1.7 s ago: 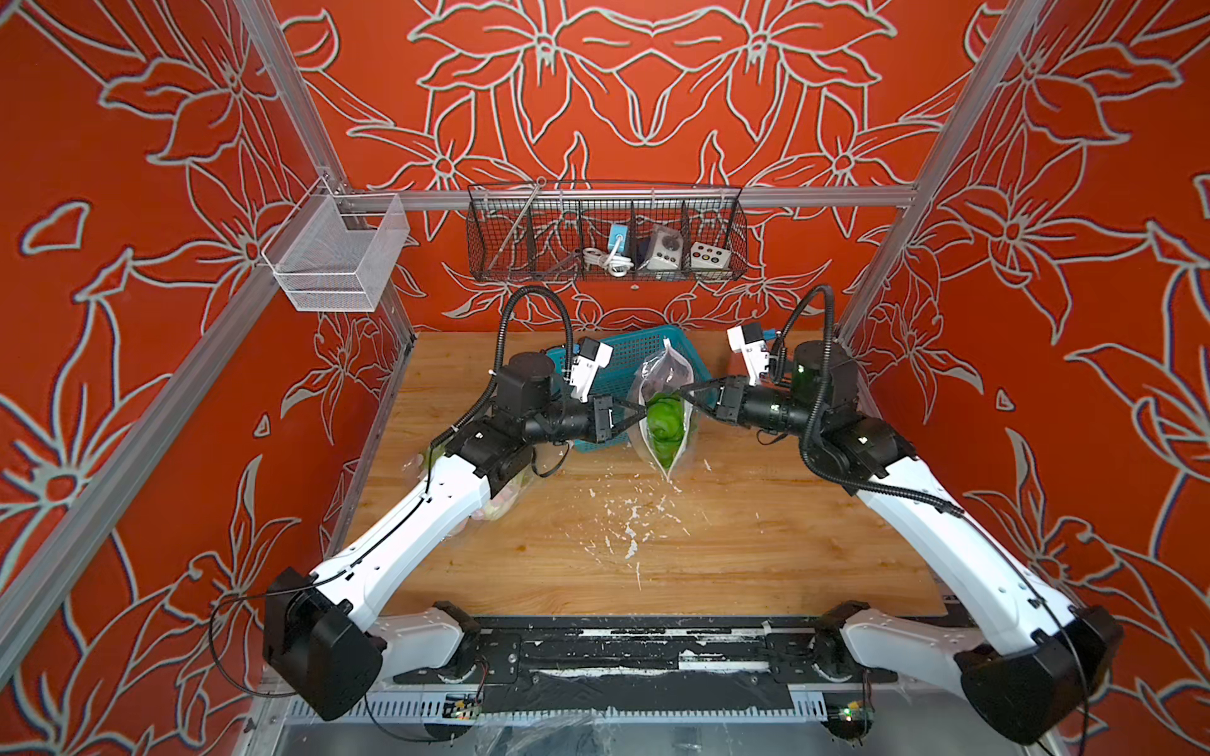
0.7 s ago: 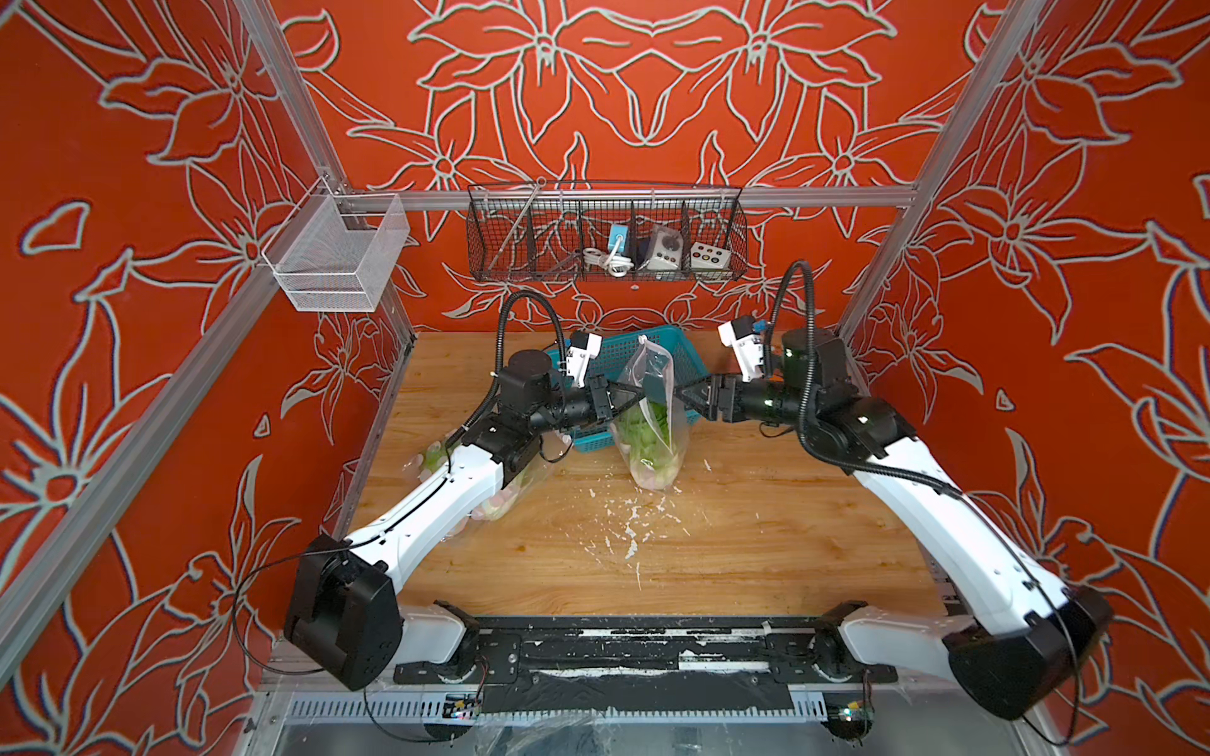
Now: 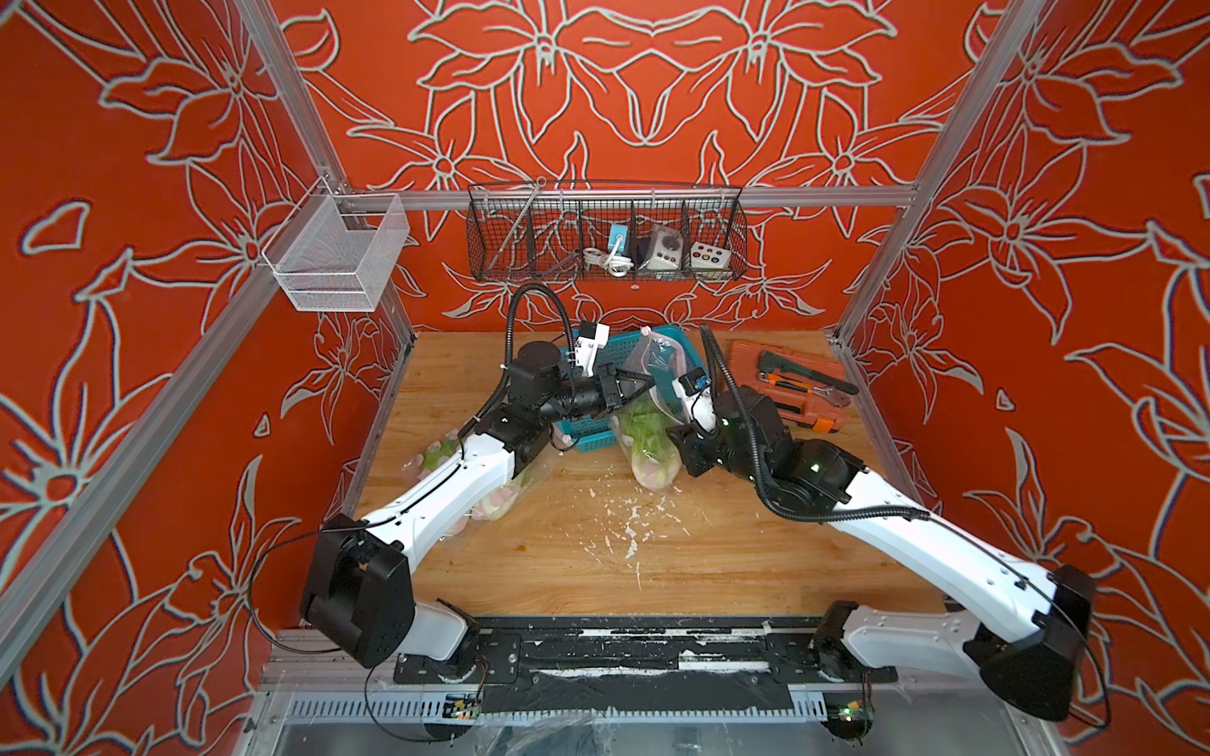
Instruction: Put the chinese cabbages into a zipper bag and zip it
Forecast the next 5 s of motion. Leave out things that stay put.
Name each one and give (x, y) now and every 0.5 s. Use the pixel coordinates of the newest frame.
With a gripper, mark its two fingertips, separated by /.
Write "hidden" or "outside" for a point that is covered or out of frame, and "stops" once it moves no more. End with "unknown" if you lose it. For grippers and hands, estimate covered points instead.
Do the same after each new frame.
clear zipper bag with cabbage: (650, 410) (665, 407) (680, 404) (683, 401) (666, 404) (658, 420) stops
robot's left gripper: (653, 382)/(653, 381) (621, 353)/(633, 353) (633, 378)/(648, 384) (651, 380)/(652, 381) (611, 390)/(612, 390) (573, 408)/(577, 408) (543, 385)/(563, 386) (544, 392)/(562, 396) (551, 390)/(567, 398) (588, 407)/(603, 419) (597, 407)/(606, 413)
robot's right gripper: (668, 430)/(683, 422) (733, 391)/(734, 391) (733, 389)/(734, 389) (733, 387)/(733, 386) (722, 383)/(722, 383) (704, 392)/(704, 392) (701, 391)/(701, 391) (693, 390)/(694, 390) stops

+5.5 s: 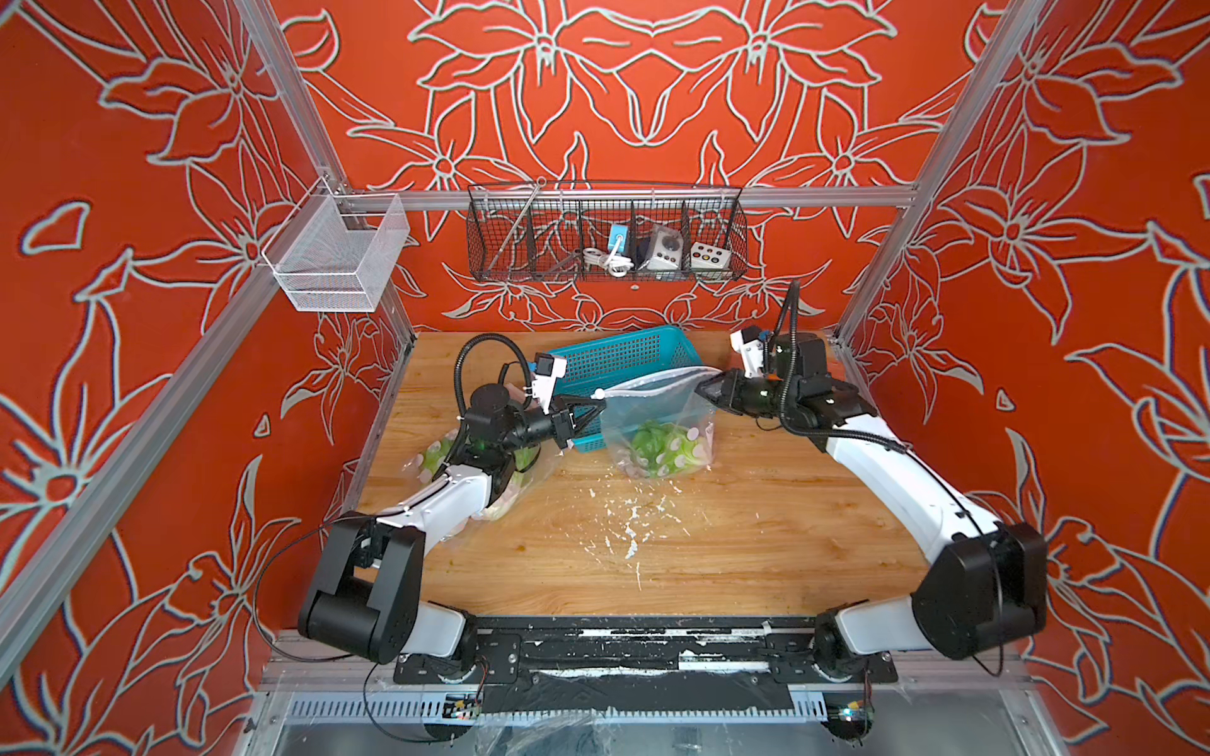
clear zipper bag with cabbage: (658, 420) (663, 424) (666, 431) (667, 435) (667, 437) (667, 439) (667, 440) (668, 442) (655, 444) (624, 436) (618, 435)
robot's left gripper: (604, 404)/(605, 404) (619, 408)/(619, 408) (620, 407)/(620, 408) (620, 412)/(620, 412) (618, 423)/(618, 423) (618, 424)/(618, 424) (616, 422)/(617, 422) (615, 418)/(615, 419) (599, 409)/(599, 409) (562, 392)/(562, 392) (551, 389)/(552, 390)
robot's right gripper: (696, 387)/(699, 389) (688, 383)/(710, 367) (624, 398)/(632, 386) (610, 403)/(615, 394) (610, 405)/(616, 394) (611, 413)/(614, 407) (611, 413)/(613, 409) (610, 412)/(612, 409) (634, 408)/(636, 405) (684, 408)/(687, 405) (703, 418)/(725, 409)

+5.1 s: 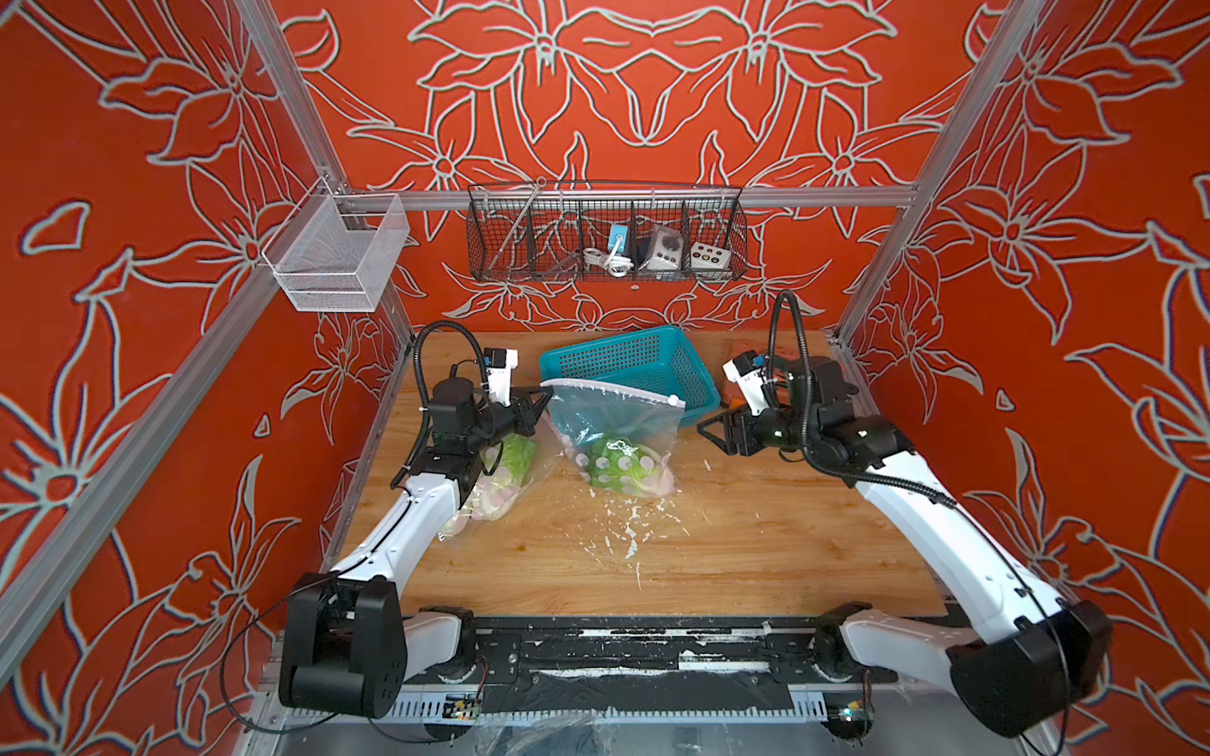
clear zipper bag with cabbage: (616, 435) (614, 437) (658, 445) (702, 453) (737, 459) stops
robot's left gripper: (551, 390)/(552, 390) (552, 394)/(553, 395) (615, 454)/(616, 454) (665, 433)/(678, 437) (605, 411)/(622, 415) (577, 430)/(596, 434) (550, 407)/(575, 411) (525, 433)/(551, 435) (461, 441)/(490, 433) (446, 452)/(475, 442) (460, 446)/(491, 438)
robot's right gripper: (698, 428)/(719, 419) (651, 433)/(657, 429) (700, 455)/(701, 455) (772, 438)/(774, 439) (767, 418)/(797, 423) (748, 460)/(773, 463) (706, 432)/(729, 434) (721, 454)/(745, 455) (784, 429)/(828, 432) (802, 452)/(840, 459) (800, 441)/(837, 448)

